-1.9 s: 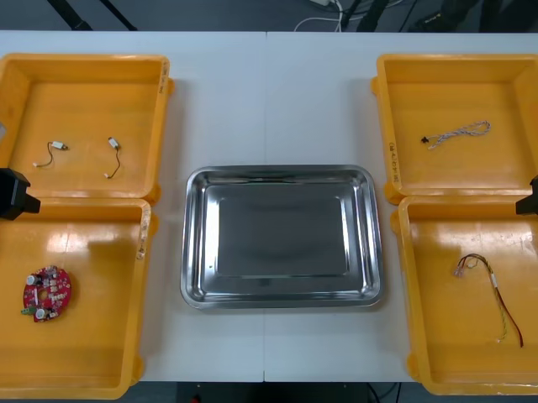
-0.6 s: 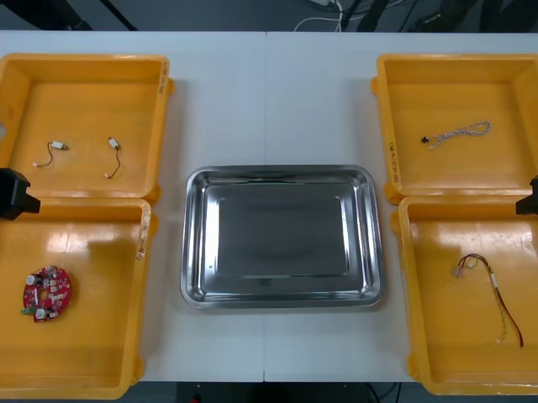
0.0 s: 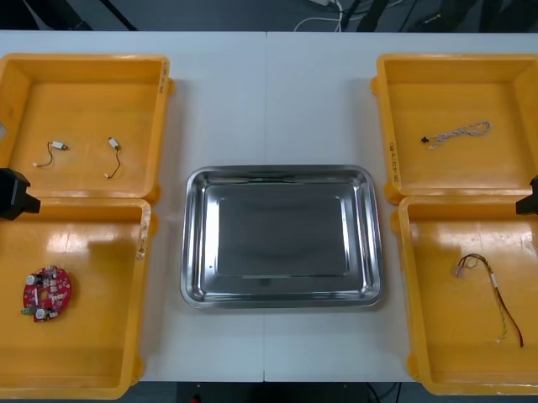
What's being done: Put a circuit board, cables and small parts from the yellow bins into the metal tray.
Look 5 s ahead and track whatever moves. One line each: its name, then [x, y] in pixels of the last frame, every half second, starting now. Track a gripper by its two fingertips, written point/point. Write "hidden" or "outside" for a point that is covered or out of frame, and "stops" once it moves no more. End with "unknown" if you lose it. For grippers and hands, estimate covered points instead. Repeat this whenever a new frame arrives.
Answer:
robot's left gripper: [39, 208]/[8, 209] [39, 208]/[8, 209] [39, 208]/[8, 209] [39, 208]/[8, 209] [39, 208]/[8, 209] [39, 208]/[8, 209] [39, 212]/[7, 213] [38, 212]/[7, 213] [25, 221]/outside [11, 251]/outside [1, 270]/outside
robot's right gripper: [516, 210]/outside [516, 210]/outside [516, 210]/outside [516, 210]/outside [516, 210]/outside [516, 210]/outside [516, 210]/outside [516, 209]/outside [514, 221]/outside [506, 255]/[536, 258] [513, 270]/outside

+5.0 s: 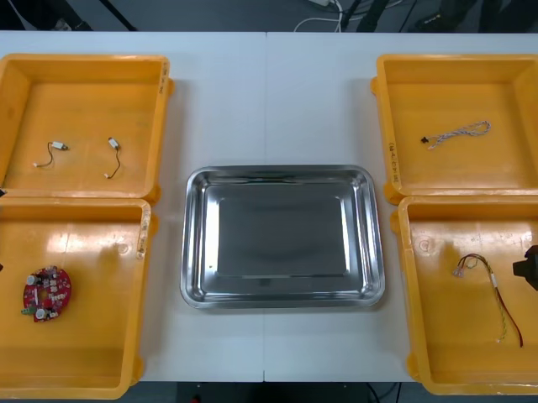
round red circuit board: [46, 294] [46, 294] [46, 294] [46, 294] [46, 294] [46, 294] [46, 293] [46, 292] [46, 291] [42, 277] [36, 261]
red, black and yellow wire harness: [492, 292] [492, 292] [492, 292] [492, 292] [492, 292] [489, 292] [500, 275] [514, 254] [528, 233] [514, 223] [493, 216]
robot's left gripper: [1, 270]/outside [11, 281]/outside [3, 298]/outside [22, 311]/[15, 283] [20, 317]/[13, 289] [25, 333]/[18, 306] [30, 322]/[23, 296] [32, 324]/[25, 298] [32, 312]/[31, 309] [35, 300]/[35, 297] [20, 284]/[19, 281]
robot's right gripper: [513, 270]/outside [498, 276]/[527, 277] [487, 274]/[515, 274] [481, 277]/[509, 277] [476, 281]/[503, 283] [487, 281]/[487, 281] [493, 278]/[493, 278] [526, 254]/[527, 254] outside [531, 210]/[532, 210] [494, 204]/[494, 204]

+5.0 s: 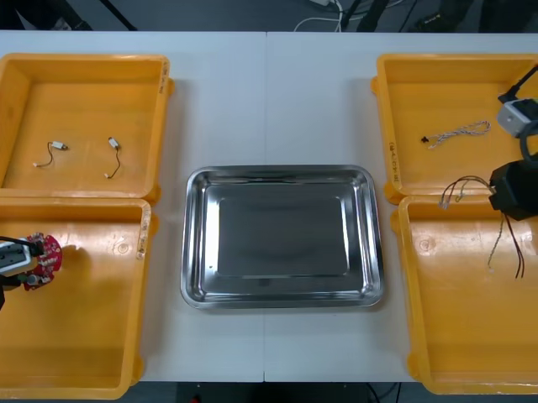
round red circuit board: [36, 261] [41, 245] [52, 231] [91, 228] [130, 226] [163, 225] [191, 231] [211, 239] [220, 247] [227, 252] [230, 255]
red, black and yellow wire harness: [493, 216] [464, 212] [441, 208] [441, 208] [442, 208] [440, 207] [435, 205] stops
robot's left gripper: [20, 284]/[19, 281] [20, 275]/[19, 272] [33, 259]/[31, 256] [76, 249]/[74, 247] [125, 247]/[122, 244] [160, 254]/[157, 252] [190, 246]/[187, 244] [213, 257]/[210, 256] [221, 262]/[218, 261] [227, 271]/[224, 269] [234, 272]/[231, 271]
robot's right gripper: [494, 204]/[494, 204] [449, 206]/[450, 205] [434, 196]/[435, 196] [432, 198]/[432, 197] [436, 197]/[436, 197] [436, 198]/[437, 197] [430, 195]/[431, 194] stops

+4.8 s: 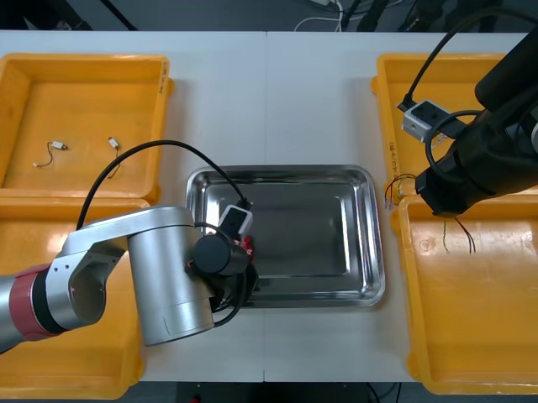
red, black and yellow wire harness: [434, 204] [434, 204] [434, 204] [433, 205] [407, 213] [357, 229] [330, 245] [325, 254] [324, 258] stops
robot's left gripper: [231, 272]/[228, 271] [236, 277]/[233, 275] [247, 279]/[227, 273] [251, 277]/[225, 269] [250, 256]/[223, 251] [236, 221]/[207, 219] [196, 195]/[168, 189] [151, 168]/[125, 165] [111, 152]/[84, 150] [84, 139]/[59, 135] [68, 143]/[43, 137]
robot's right gripper: [429, 194]/[430, 194] [429, 194]/[430, 194] [429, 194]/[430, 194] [429, 195]/[429, 195] [408, 203]/[408, 202] [351, 216]/[351, 215] [318, 234]/[318, 233] [318, 242]/[318, 241] [317, 253]/[317, 252] [315, 260]/[316, 259] [314, 262]/[315, 261]

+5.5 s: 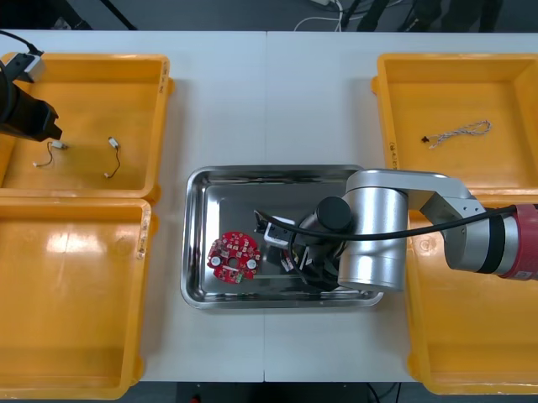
robot's left gripper: [59, 137]/[34, 131] [68, 141]/[43, 136] [77, 146]/[53, 142] [75, 148]/[51, 144] [77, 149]/[54, 144] [68, 147]/[63, 146] [68, 150]/[63, 149] [73, 145]/[68, 144] [81, 132]/[76, 130] [113, 127]/[108, 126] [157, 146]/[151, 145]
robot's right gripper: [311, 269]/[318, 244] [321, 254]/[331, 229] [358, 206]/[374, 183] [398, 139]/[422, 125] [442, 123]/[471, 114] [455, 124]/[484, 120] [459, 125]/[487, 123] [461, 115]/[489, 115] [459, 111]/[487, 115] [464, 115]/[488, 127] [457, 113]/[474, 132]

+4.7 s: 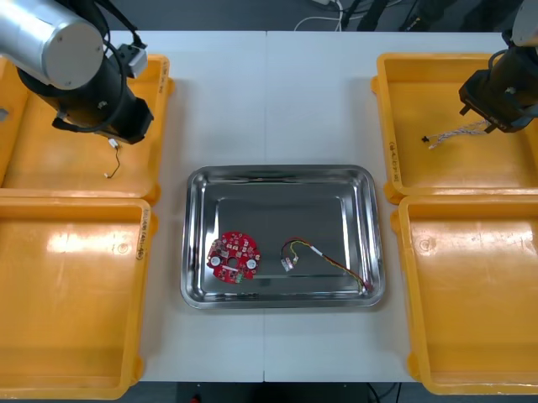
twisted blue and white cable: [456, 134] [456, 134] [456, 134] [456, 134] [456, 134] [456, 134] [456, 134] [456, 134] [455, 133] [459, 126] [467, 116]
robot's left gripper: [131, 133]/[125, 132] [172, 158]/[166, 158] [207, 185]/[201, 184] [229, 195]/[224, 196] [235, 198]/[230, 199] [248, 197]/[223, 198] [248, 197]/[223, 198] [236, 187]/[210, 191] [203, 162]/[176, 164] [167, 145]/[141, 148] [136, 148]/[110, 146]
robot's right gripper: [463, 115]/[484, 130] [450, 112]/[465, 132] [445, 126]/[457, 146] [444, 130]/[456, 150] [442, 132]/[454, 151] [437, 130]/[449, 150] [434, 126]/[445, 146] [433, 127]/[444, 147] [438, 140]/[439, 141] [442, 136]/[442, 136] [455, 121]/[456, 122]

